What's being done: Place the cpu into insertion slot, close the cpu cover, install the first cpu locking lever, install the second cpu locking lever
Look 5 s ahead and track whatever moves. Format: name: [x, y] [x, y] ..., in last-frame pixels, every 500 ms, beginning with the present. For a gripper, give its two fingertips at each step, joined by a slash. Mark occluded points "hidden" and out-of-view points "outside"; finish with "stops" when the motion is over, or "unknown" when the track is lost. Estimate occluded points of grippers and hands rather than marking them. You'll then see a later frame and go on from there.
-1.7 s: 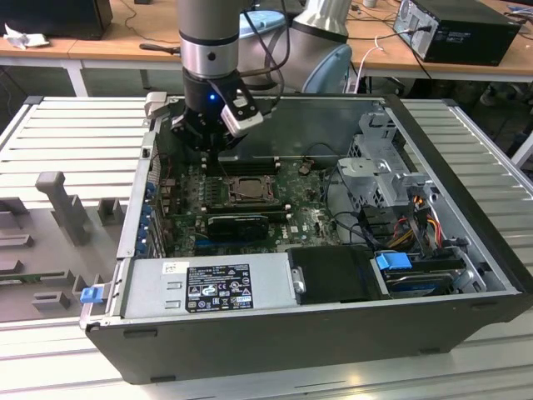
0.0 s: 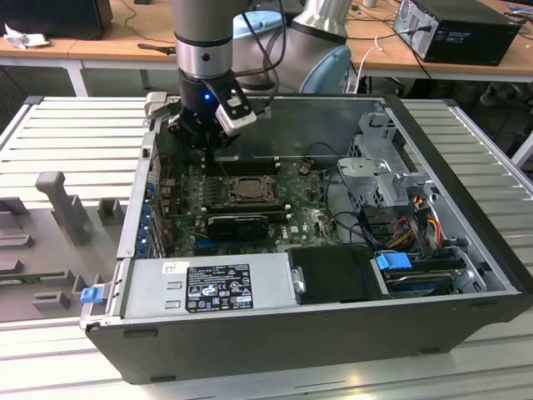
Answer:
metal cpu locking lever: [224, 170] [224, 170] [224, 170] [225, 169] [226, 168] [227, 168] [228, 167] [230, 167] [233, 167] [238, 168] [242, 169]
gripper: [210, 165]/[210, 165] [209, 162]/[209, 162] [209, 161]/[209, 161] [213, 161]/[213, 161] [216, 161]/[216, 161] [219, 161]/[219, 161] [222, 161]/[222, 161] [225, 161]/[225, 161] [228, 161]/[228, 161] [231, 161]/[230, 161] [234, 161]/[233, 161]

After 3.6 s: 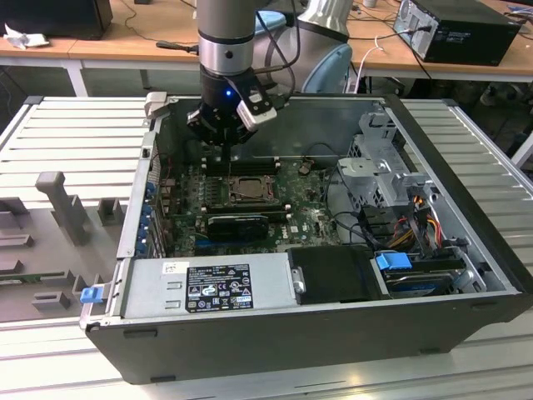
metal cpu locking lever: [230, 167] [234, 167] [239, 168] [243, 169] stops
gripper: [226, 161]/[226, 161] [228, 161]/[228, 161] [231, 161]/[231, 161] [234, 161]/[234, 161] [238, 161]/[237, 161] [240, 161]/[240, 161] [242, 161]/[241, 161] stops

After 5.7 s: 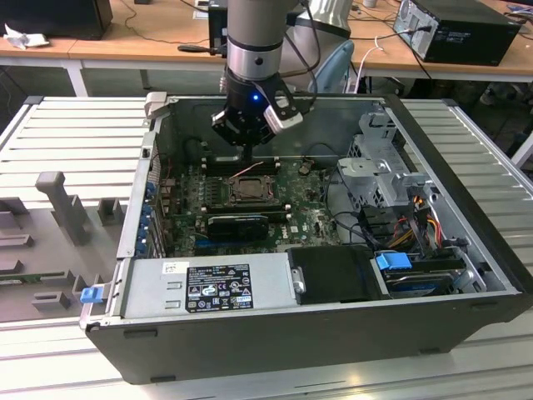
gripper: [247, 160]/[247, 160] [247, 163]/[247, 163] [248, 166]/[248, 166] [255, 167]/[254, 167] [256, 169]/[256, 169] [256, 171]/[256, 171] stops

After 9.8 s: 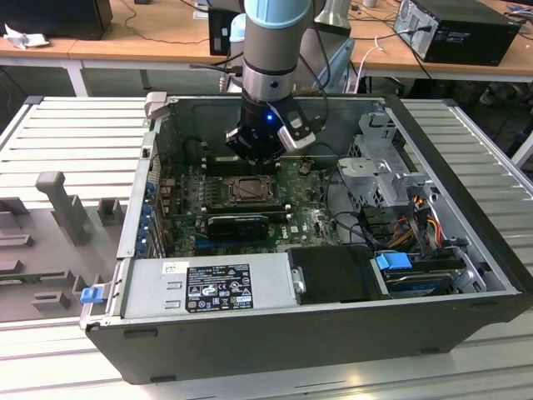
gripper: [258, 173]/[258, 173] [258, 172]/[258, 172] [258, 172]/[258, 172] [258, 174]/[258, 174] [259, 173]/[258, 173] [259, 173]/[258, 173] [259, 174]/[259, 174] [259, 176]/[259, 176] [259, 176]/[259, 176] [260, 179]/[259, 179] [260, 184]/[260, 184]

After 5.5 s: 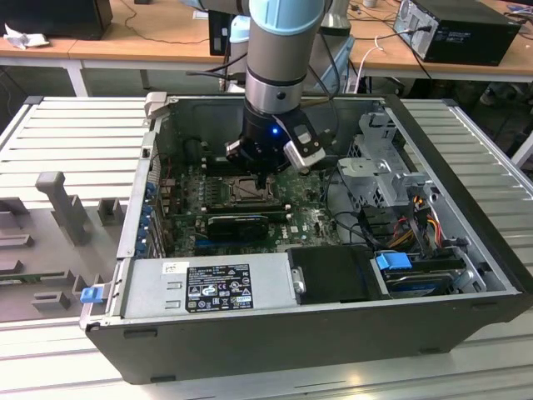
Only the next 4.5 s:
gripper: [260, 187]/[260, 187] [261, 189]/[260, 189] [261, 192]/[261, 192] [262, 197]/[262, 197] [262, 200]/[262, 200] [263, 202]/[262, 202] [263, 204]/[263, 204] [263, 205]/[263, 205] [262, 199]/[262, 199] [258, 197]/[258, 197]

